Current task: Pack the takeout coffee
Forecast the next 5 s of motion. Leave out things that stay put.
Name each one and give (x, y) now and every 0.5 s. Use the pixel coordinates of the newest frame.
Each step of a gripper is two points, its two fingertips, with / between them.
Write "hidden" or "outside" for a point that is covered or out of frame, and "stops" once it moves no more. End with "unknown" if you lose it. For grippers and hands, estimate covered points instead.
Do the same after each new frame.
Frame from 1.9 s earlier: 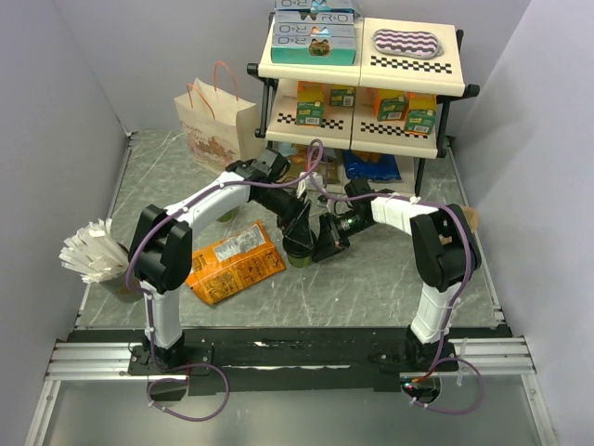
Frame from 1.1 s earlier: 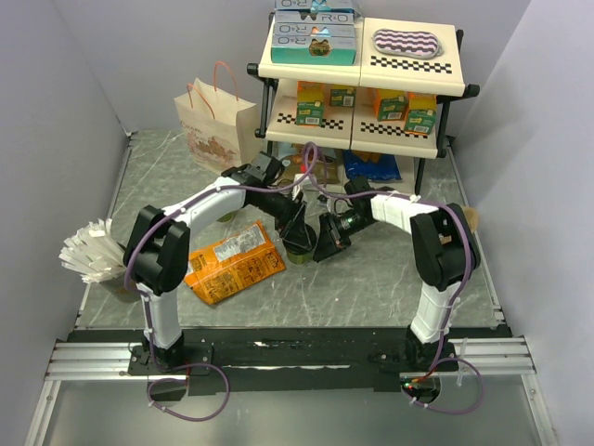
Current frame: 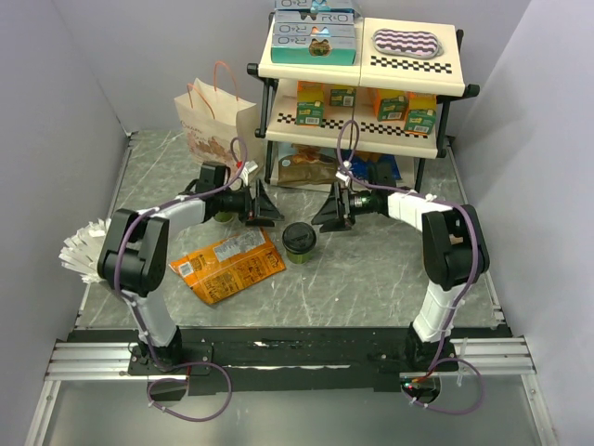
robot's left gripper: (274, 224)/(284, 219) (281, 229)/(289, 223) (281, 237)/(289, 231) (282, 241)/(289, 234) (284, 244)/(289, 234) (286, 238)/(291, 229) (283, 231)/(290, 226) (278, 239)/(286, 233) stops
robot's right gripper: (312, 222)/(320, 229) (309, 226)/(314, 233) (309, 235)/(313, 241) (308, 236)/(311, 242) (307, 237)/(310, 243) (305, 239)/(309, 245) (302, 236)/(308, 244) (297, 226)/(305, 236) (292, 227)/(298, 235) stops

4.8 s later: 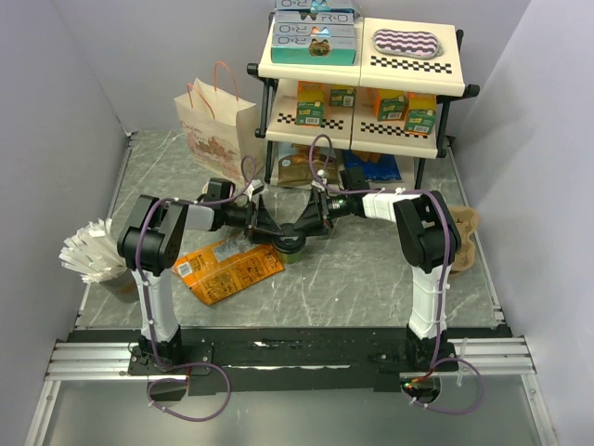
robot's left gripper: (279, 243)/(283, 235) (278, 239)/(284, 232) (274, 240)/(281, 236) (276, 243)/(282, 237) (278, 244)/(282, 237) (280, 243)/(284, 234) (281, 235)/(287, 230) (274, 235)/(283, 231) (271, 233)/(280, 229) (271, 238)/(281, 234) (271, 240)/(282, 234)
robot's right gripper: (294, 229)/(298, 236) (295, 230)/(304, 241) (297, 230)/(305, 238) (294, 240)/(302, 248) (297, 243)/(303, 250) (297, 242)/(303, 250) (298, 239)/(304, 246) (294, 223)/(299, 231) stops

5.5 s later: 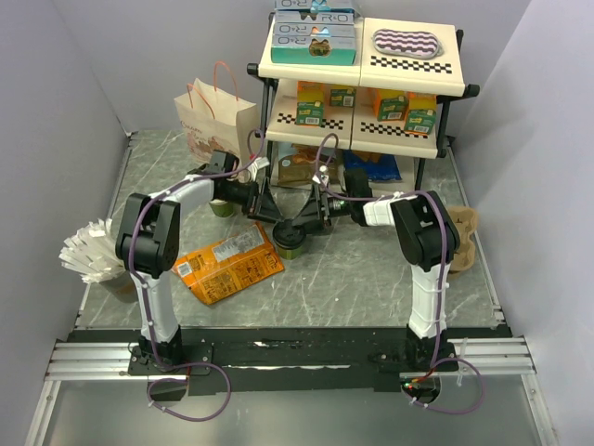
robot's left gripper: (276, 222)/(284, 220) (279, 221)/(288, 217) (281, 221)/(290, 217) (278, 217)/(287, 214) (266, 235)/(276, 233) (272, 238)/(283, 236) (272, 232)/(283, 228) (267, 239)/(278, 236) (267, 240)/(279, 238) (267, 241)/(281, 241) (273, 242)/(285, 245)
robot's right gripper: (292, 223)/(297, 231) (295, 229)/(300, 234) (293, 237)/(301, 241) (293, 234)/(300, 237) (287, 218)/(293, 221) (287, 224)/(292, 227) (291, 235)/(295, 238) (291, 233)/(295, 236) (289, 232)/(295, 235) (289, 237)/(296, 240) (292, 240)/(298, 244)

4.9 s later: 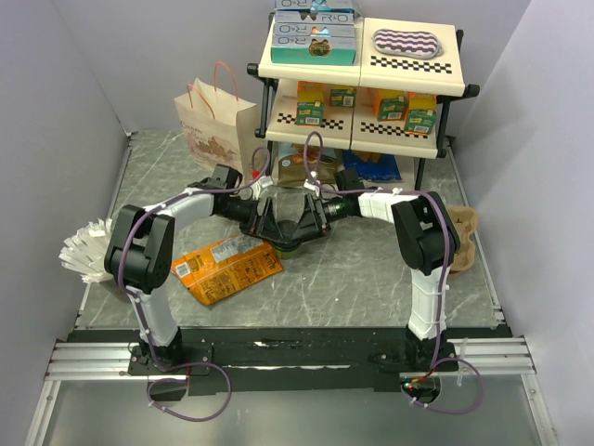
green coffee cup with black lid: (286, 240) (285, 237) (285, 236) (284, 237) (283, 238) (284, 236) (284, 230) (280, 216) (278, 198) stops
robot's left gripper: (271, 240)/(283, 241) (273, 236)/(286, 241) (261, 207)/(275, 215) (245, 219)/(261, 234) (215, 200)/(238, 209) (210, 198)/(233, 204) (206, 201)/(230, 206) (205, 201)/(229, 206) (204, 205)/(228, 208) (205, 206)/(228, 209) (204, 197)/(227, 201)
robot's right gripper: (291, 239)/(298, 242) (292, 238)/(297, 241) (296, 223)/(303, 221) (295, 251)/(298, 224) (299, 239)/(301, 208) (293, 250)/(287, 218) (286, 251)/(278, 222) (280, 235)/(275, 207) (277, 210)/(274, 184) (278, 212)/(275, 185) (283, 226)/(280, 196)

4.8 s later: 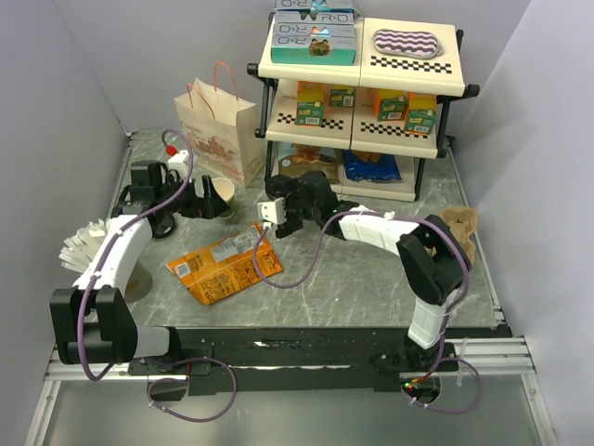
brown cardboard cup carrier: (455, 239) (455, 239) (455, 239) (455, 239) (455, 239) (455, 239) (455, 239) (455, 239) (455, 239) (452, 232) (443, 224)
robot's left gripper: (207, 204)/(229, 207) (191, 147)/(218, 155) (161, 84)/(189, 82) (165, 85)/(191, 80) (151, 64)/(177, 57) (151, 70)/(175, 62) (151, 77)/(175, 67) (148, 76)/(172, 66) (147, 78)/(170, 68) (146, 71)/(169, 62) (147, 65)/(170, 61)
robot's right gripper: (279, 217)/(276, 188) (293, 228)/(296, 196) (329, 223)/(343, 195) (385, 220)/(401, 203) (439, 240)/(459, 236) (445, 233)/(464, 231) (448, 237)/(466, 235) (448, 238)/(465, 237) (451, 238)/(462, 237) (456, 231)/(467, 230) (429, 218)/(439, 217)

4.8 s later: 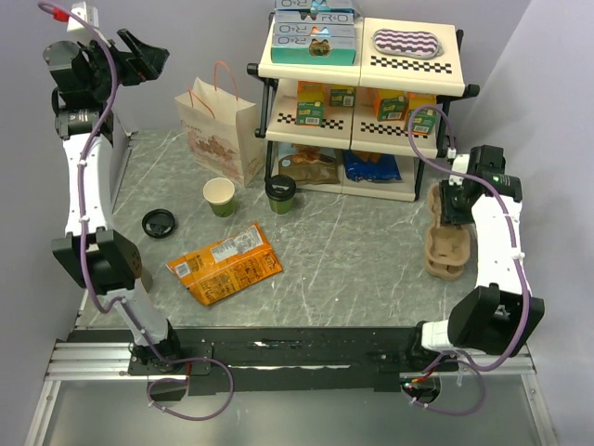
paper bag with orange handles: (221, 131) (221, 131) (221, 131) (221, 131) (221, 132) (221, 132) (222, 132) (224, 132) (208, 119) (201, 115) (218, 158)
brown cardboard cup carrier: (448, 225) (438, 223) (428, 222) (420, 222) (418, 224) (418, 224) (418, 224) (418, 224) (418, 224) (420, 220) (424, 209)
robot's left gripper: (139, 55)/(166, 51) (161, 89)/(181, 84) (169, 81)/(189, 80) (154, 66)/(184, 91) (194, 89)/(215, 115) (186, 83)/(209, 113) (182, 82)/(202, 114) (191, 74)/(205, 93) (156, 9)/(168, 20) outside/(168, 11) (131, 33)/(156, 47)
robot's right gripper: (443, 223)/(454, 223) (420, 217)/(429, 217) (415, 221)/(424, 220) (413, 223)/(422, 222) (412, 223)/(421, 222) (411, 225)/(420, 224) (411, 224)/(420, 223) (411, 224)/(420, 224) (411, 224)/(420, 224) (413, 218)/(422, 218) (421, 208)/(430, 207)

